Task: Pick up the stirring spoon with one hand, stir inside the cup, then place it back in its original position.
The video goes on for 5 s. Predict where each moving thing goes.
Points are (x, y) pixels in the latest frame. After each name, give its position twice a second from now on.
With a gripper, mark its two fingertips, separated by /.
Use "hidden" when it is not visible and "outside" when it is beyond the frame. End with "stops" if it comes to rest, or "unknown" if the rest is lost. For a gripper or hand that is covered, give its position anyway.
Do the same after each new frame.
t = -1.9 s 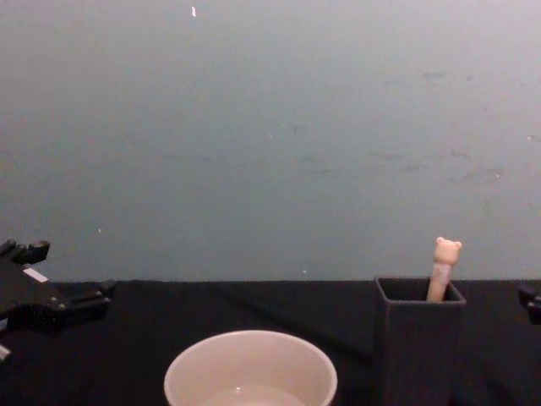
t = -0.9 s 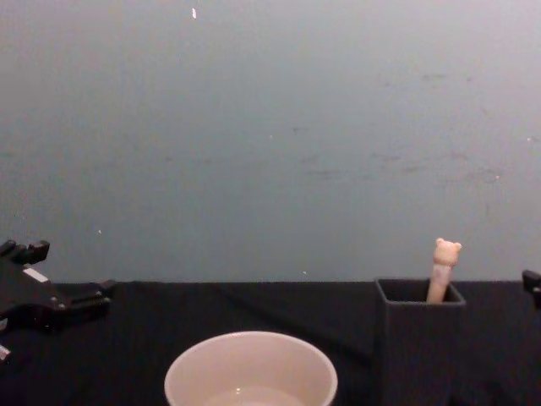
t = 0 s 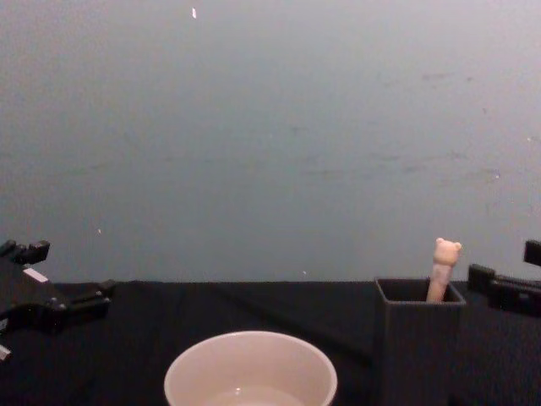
spoon with bear-shaped handle: (427, 327) (427, 327) (427, 327) (427, 327) (427, 327) (432, 327) (432, 326) (430, 322) (437, 274) (447, 200) (419, 167)
robot's right gripper: (479, 278)/(535, 251) (436, 266)/(490, 247) (419, 264)/(472, 249) (420, 265)/(472, 250) (423, 263)/(466, 251) (436, 259)/(455, 254) (441, 258)/(453, 255) (439, 253)/(451, 250) (451, 204)/(463, 203) (475, 122)/(487, 123) (446, 88)/(459, 90)

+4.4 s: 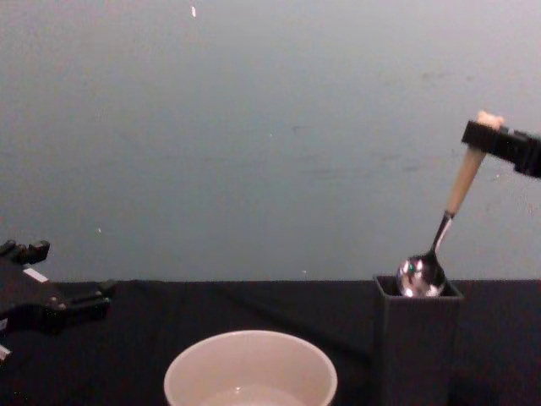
spoon with bear-shaped handle: (451, 209) (434, 165) (360, 174) (304, 237) (278, 273) (252, 308) (227, 344) (253, 317) (285, 318) (249, 362) (245, 339)
robot's right gripper: (472, 136)/(485, 137) (462, 89)/(474, 91) (383, 97)/(395, 99) (315, 156)/(328, 154) (278, 223)/(290, 217) (238, 261)/(251, 253) (219, 264)/(233, 257) (245, 244)/(258, 238) (280, 241)/(293, 235) (243, 276)/(256, 268) (206, 270)/(220, 263)

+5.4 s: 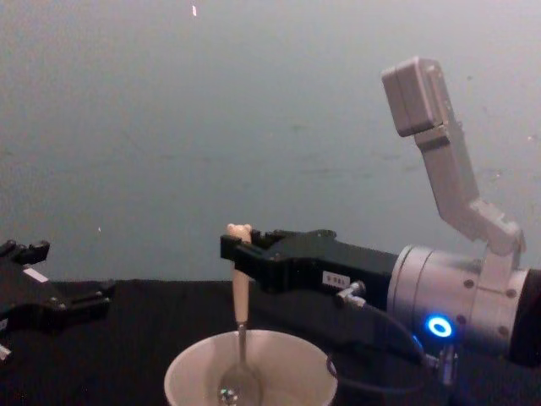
spoon with bear-shaped handle: (242, 321) (278, 322) (261, 360) (259, 352) (264, 330) (263, 335) (257, 357) (240, 341) (255, 325) (276, 325) (278, 315)
robot's right gripper: (230, 246)/(243, 240) (269, 245)/(282, 240) (257, 274)/(271, 267) (214, 280)/(228, 272) (233, 252)/(246, 247) (266, 249)/(279, 243) (240, 275)/(253, 268) (210, 269)/(224, 263) (244, 246)/(257, 241) (264, 257)/(277, 252) (270, 234)/(283, 230)

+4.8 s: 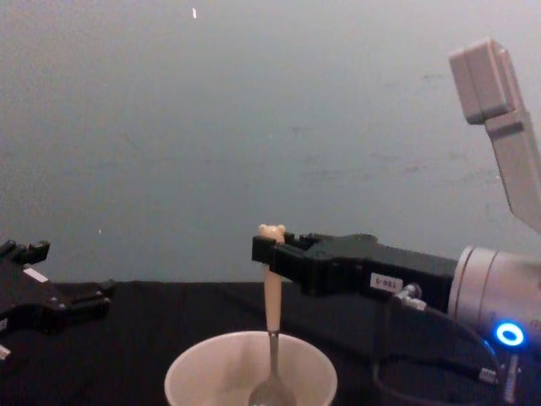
spoon with bear-shaped handle: (273, 328) (285, 295) (305, 245) (353, 194) (408, 180) (428, 207) (427, 256) (427, 290) (428, 303) (428, 315) (430, 320)
robot's right gripper: (262, 248)/(275, 243) (282, 214)/(295, 212) (311, 159)/(324, 160) (367, 108)/(379, 111) (432, 94)/(444, 97) (444, 124)/(456, 126) (440, 173)/(452, 175) (436, 221)/(448, 222) (436, 245)/(449, 245) stops

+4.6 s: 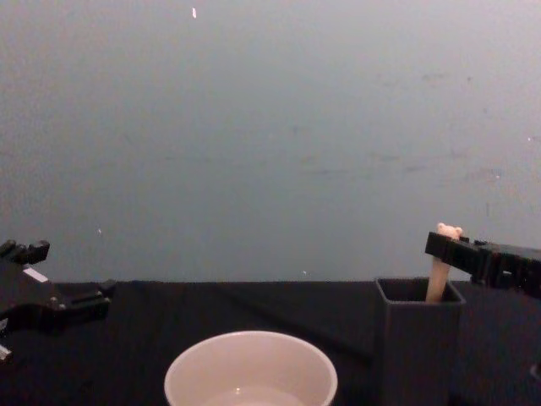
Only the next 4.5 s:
robot's right gripper: (436, 244)/(449, 244) (432, 243)/(451, 243) (418, 242)/(462, 243) (419, 226)/(475, 225) (490, 172)/outside (508, 283)/outside (509, 293)/outside stops

